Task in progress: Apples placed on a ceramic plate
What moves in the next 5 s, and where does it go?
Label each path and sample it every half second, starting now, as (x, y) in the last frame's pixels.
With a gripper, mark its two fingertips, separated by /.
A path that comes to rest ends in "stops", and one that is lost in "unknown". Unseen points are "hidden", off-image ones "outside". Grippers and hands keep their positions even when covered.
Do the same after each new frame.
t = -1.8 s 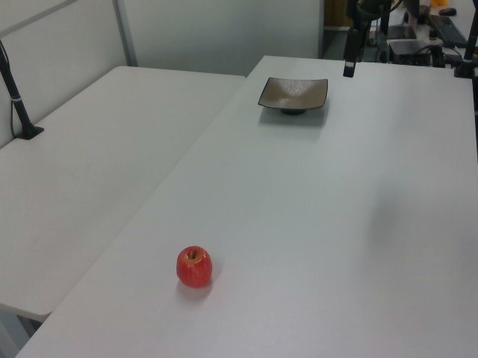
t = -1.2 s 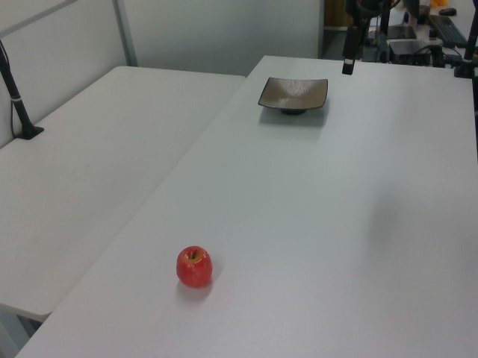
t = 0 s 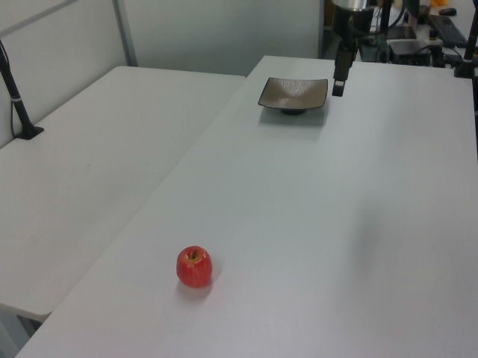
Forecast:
red apple: (194, 267) (194, 267) (194, 267) (194, 267) (194, 267) (194, 267) (194, 265) (192, 261) (188, 241) (184, 183) (209, 113)
gripper: (337, 87)/(334, 104) (298, 102)/(294, 119) (254, 132)/(246, 150) (219, 185)/(212, 206) (200, 221)/(194, 247) (195, 257)/(192, 288) (194, 266)/(192, 299) (190, 265)/(189, 291) (189, 262)/(188, 287) (180, 182)/(173, 202) (202, 114)/(192, 128)

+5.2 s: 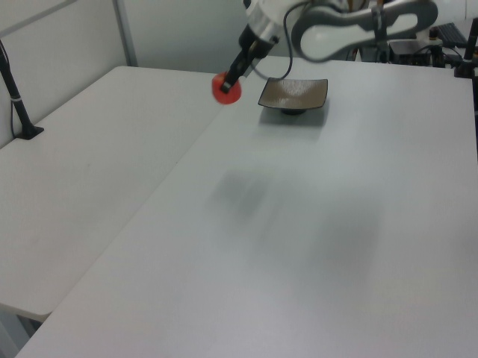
red apple: (226, 88) (262, 64) (283, 53) (288, 64) (289, 81) (290, 91) stops
gripper: (220, 91)/(212, 103) (256, 63)/(251, 73) (276, 51)/(273, 60) (282, 64)/(277, 74) (283, 81)/(278, 90) (284, 92)/(279, 101) (283, 92)/(275, 106) (280, 82)/(271, 95) (293, 46)/(286, 56) (362, 23)/(357, 24) (402, 11)/(404, 9)

